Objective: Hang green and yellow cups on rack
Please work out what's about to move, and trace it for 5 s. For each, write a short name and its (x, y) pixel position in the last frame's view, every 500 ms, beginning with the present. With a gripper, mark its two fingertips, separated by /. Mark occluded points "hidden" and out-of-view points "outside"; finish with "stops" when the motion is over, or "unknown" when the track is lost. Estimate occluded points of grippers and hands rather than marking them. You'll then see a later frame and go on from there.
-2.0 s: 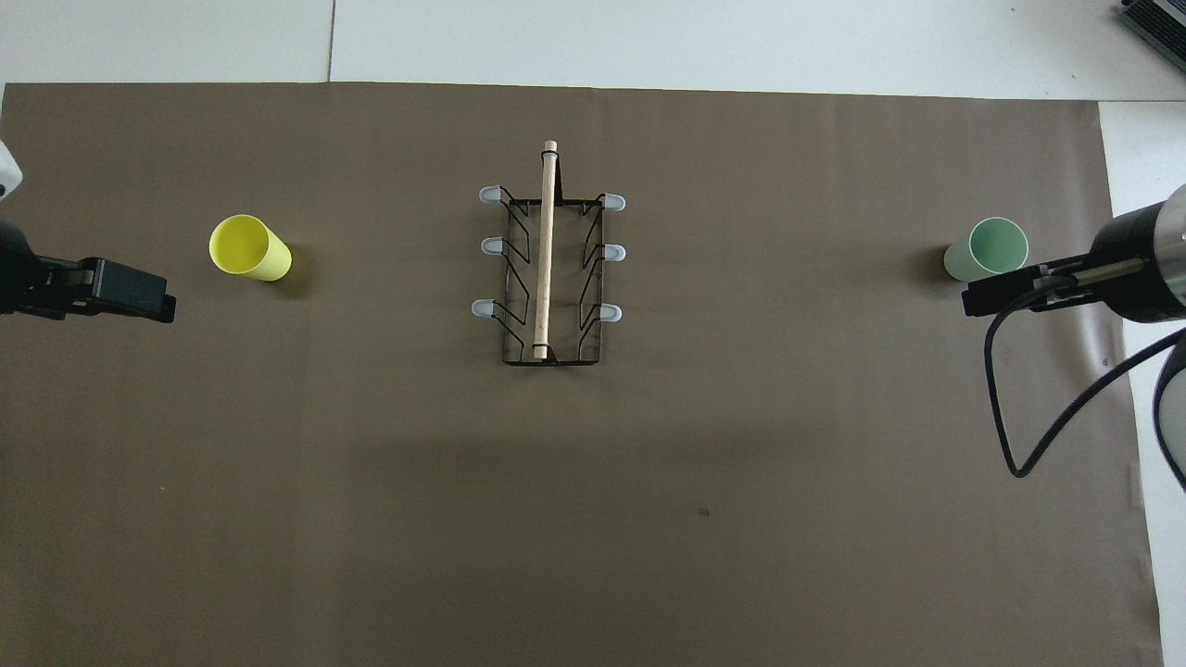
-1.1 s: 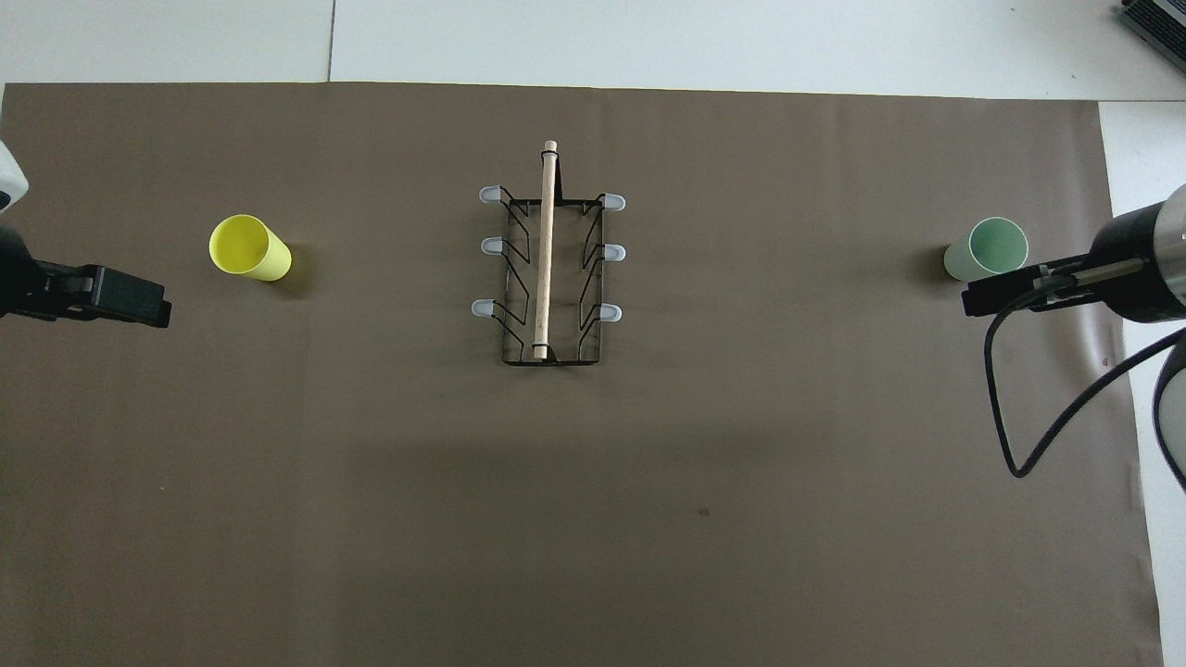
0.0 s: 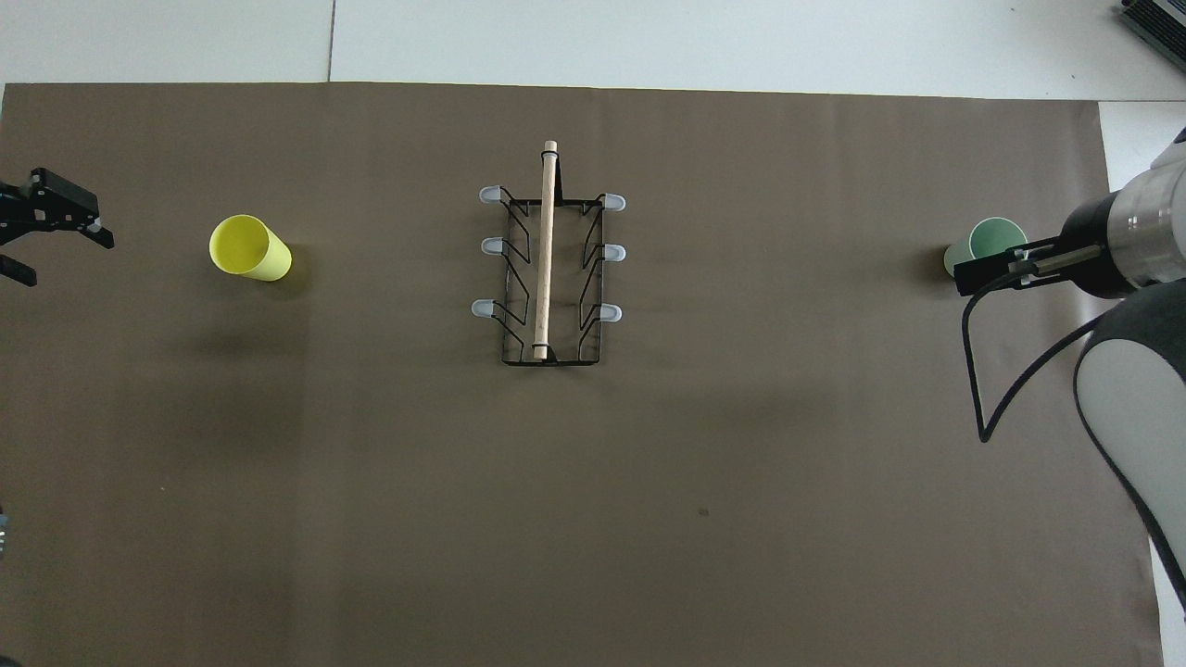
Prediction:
robot's left gripper: (104, 242)/(31, 278) (97, 202)/(79, 272) (67, 243)/(94, 308) (131, 286)/(172, 337) (175, 263)/(221, 311) (194, 252)/(243, 294) (215, 247)/(267, 287) (226, 250)/(278, 288) (224, 242)/(276, 283) (225, 239)/(277, 281) (225, 233)/(278, 273)
robot's right gripper: (1057, 261)/(964, 280) (1108, 250)/(1039, 323) (975, 227)/(947, 306) (956, 208)/(950, 284) (924, 235)/(936, 301) (897, 235)/(921, 294) (914, 231)/(942, 288) (938, 223)/(965, 280) (950, 221)/(978, 276) (965, 223)/(991, 278) (976, 223)/(1004, 277)

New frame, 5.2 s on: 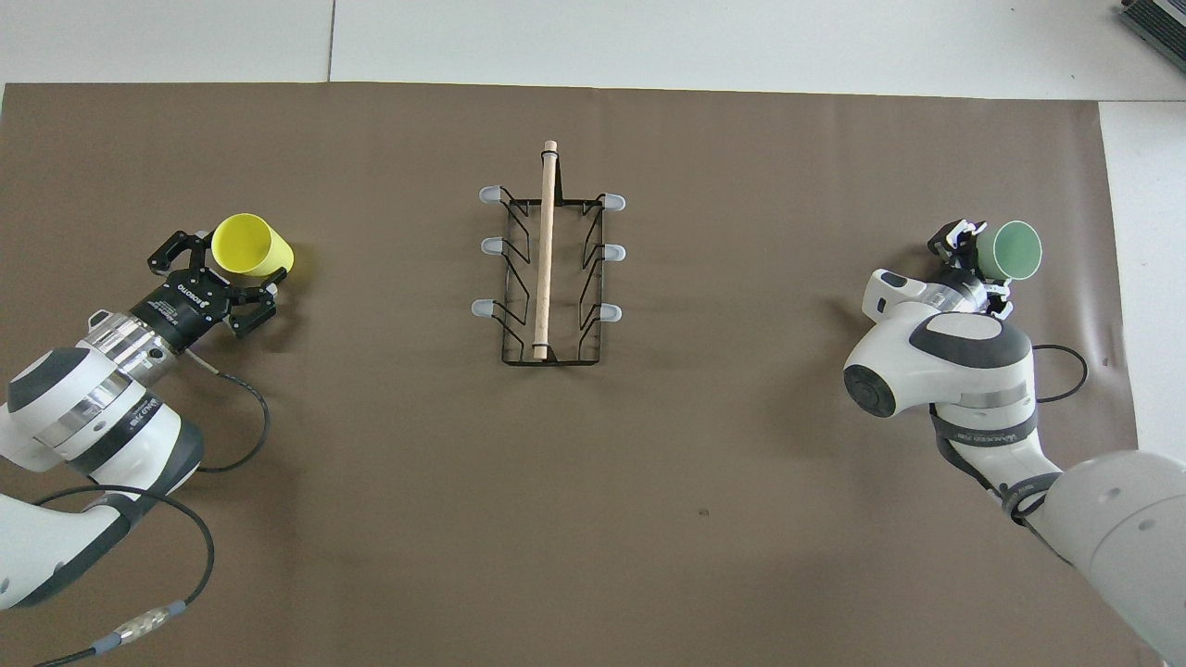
yellow cup: (252, 246) (251, 246) (235, 236) (219, 227) (187, 219) (163, 211) (135, 203) (107, 201) (126, 207) hidden hidden
green cup: (1006, 252) (1005, 254) (983, 260) (961, 266) (886, 286) (817, 290) (776, 259) (746, 236) (715, 256) (659, 263) (622, 269)
robot's left gripper: (225, 228)/(278, 268) (245, 225)/(297, 265) (259, 224)/(294, 252) (216, 198)/(249, 234) (185, 180)/(203, 225) (163, 170)/(156, 215) (131, 160)/(103, 200) (111, 163)/(68, 198) (131, 175)/(80, 209) (151, 183)/(100, 218) (167, 189)/(116, 224)
robot's right gripper: (980, 225)/(1007, 274) (981, 229)/(1002, 265) (985, 223)/(997, 262) (936, 243)/(936, 287) (865, 271)/(846, 315) (795, 258)/(767, 301) (757, 226)/(730, 267) (722, 215)/(696, 257) (685, 235)/(656, 272) (643, 227)/(610, 261) (606, 245)/(572, 276)

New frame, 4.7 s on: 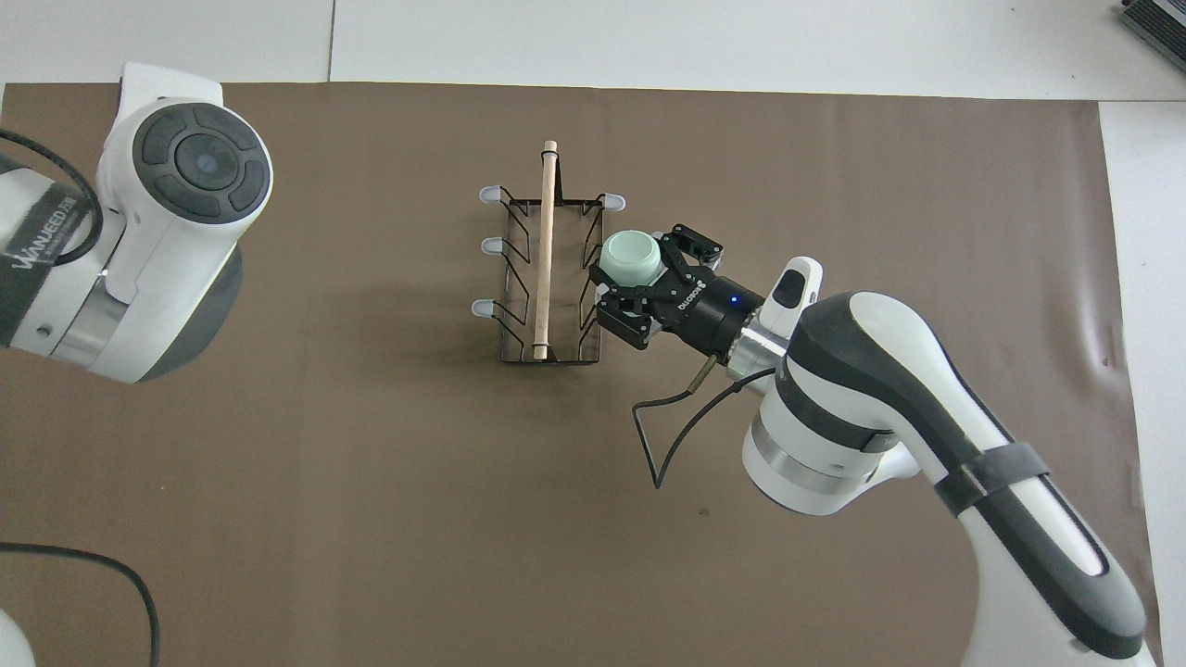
yellow cup: hidden hidden hidden hidden (198, 198) (255, 188) (313, 208) (353, 227) (386, 250) (408, 271) (429, 295)
green cup: (634, 263) (615, 275) (609, 313) (606, 311) stops
robot's left gripper: (165, 188)/(114, 223) (166, 190)/(115, 225) (167, 191)/(116, 226) (183, 187)/(138, 227) (220, 177)/(183, 224) (268, 164)/(232, 212) (317, 186)/(278, 232) (353, 203)/(315, 247) (392, 222)/(362, 267) (410, 244)/(384, 292) (435, 277)/(408, 322)
robot's right gripper: (619, 238)/(586, 269) (610, 247)/(576, 278) (602, 281)/(571, 311) (600, 279)/(568, 310) (630, 298)/(582, 338) (655, 304)/(602, 343) (678, 303)/(628, 347) (744, 233)/(708, 293) (837, 206)/(825, 275) (933, 228)/(941, 302) (936, 279)/(939, 363)

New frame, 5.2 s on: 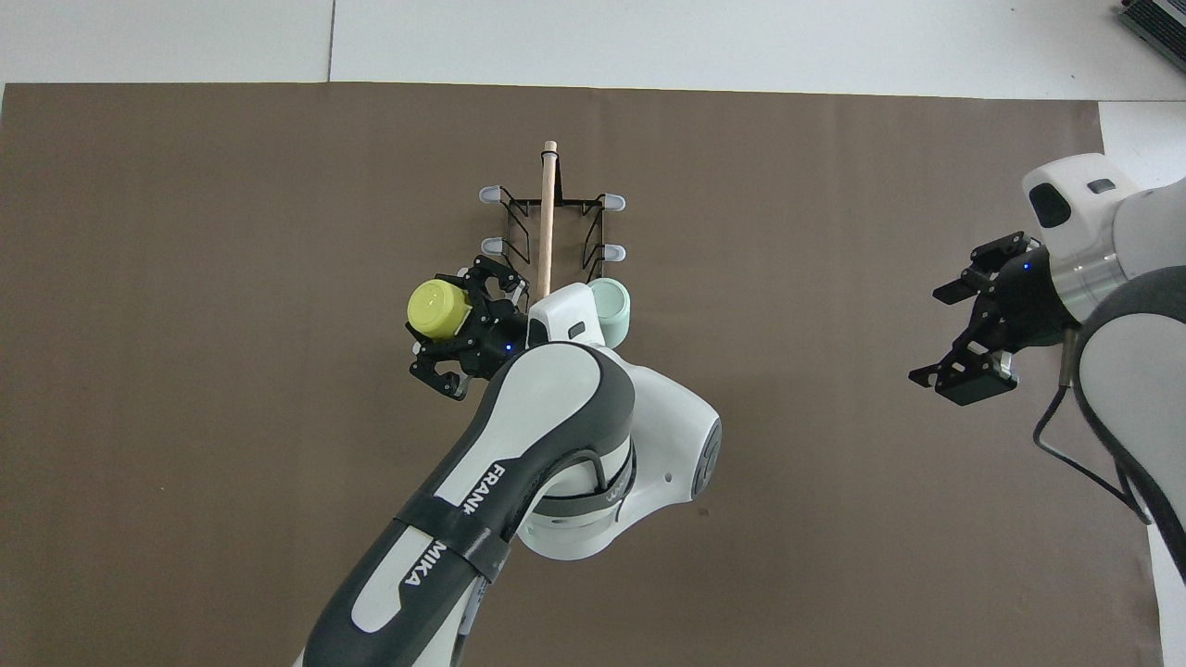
yellow cup: (441, 311) (449, 302) (460, 299) (470, 303) (484, 311) hidden (495, 319) stops
robot's left gripper: (435, 276)/(408, 322) (441, 267)/(414, 313) (453, 264)/(426, 308) (465, 267)/(437, 309) (480, 251)/(439, 318) (441, 199)/(397, 272) (346, 138)/(301, 215) (273, 118)/(222, 188) (209, 132)/(141, 184) (185, 212)/(93, 230) (158, 310)/(50, 316)
robot's right gripper: (940, 300)/(919, 376) (964, 349)/(901, 385) (972, 358)/(899, 381) (1002, 332)/(927, 352) (1045, 327)/(952, 336) (1046, 327)/(952, 334) (1062, 307)/(965, 314) stops

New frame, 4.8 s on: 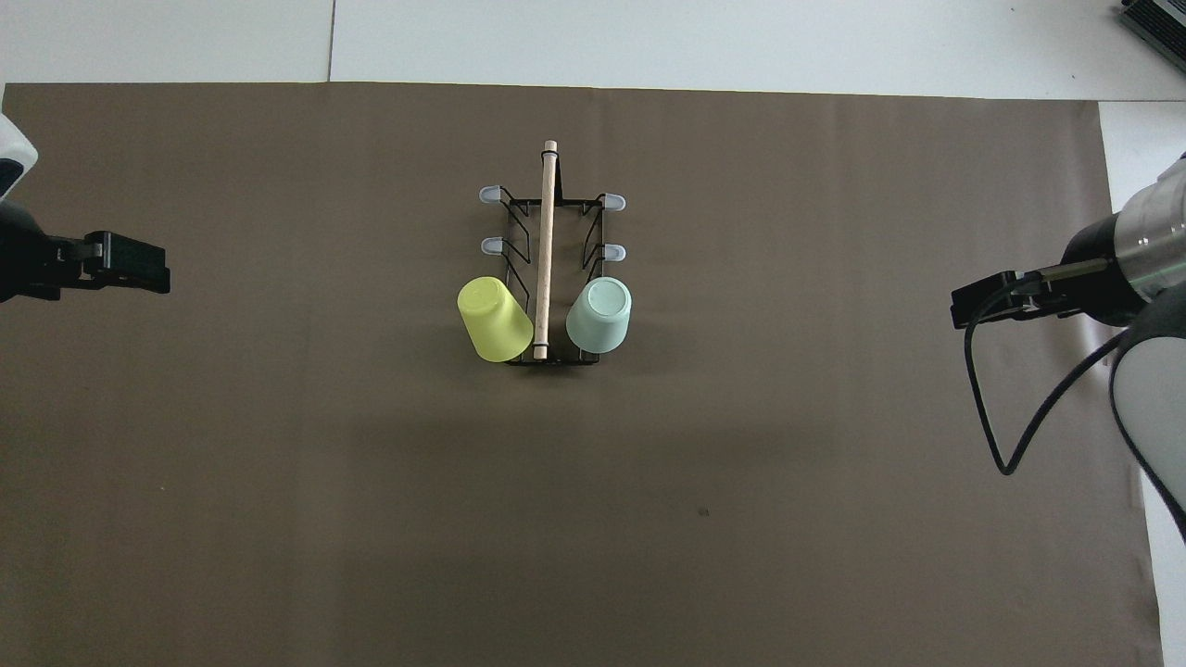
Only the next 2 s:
robot's left gripper: (158, 281)/(53, 289) (149, 321)/(40, 323) (151, 322)/(44, 326) stops

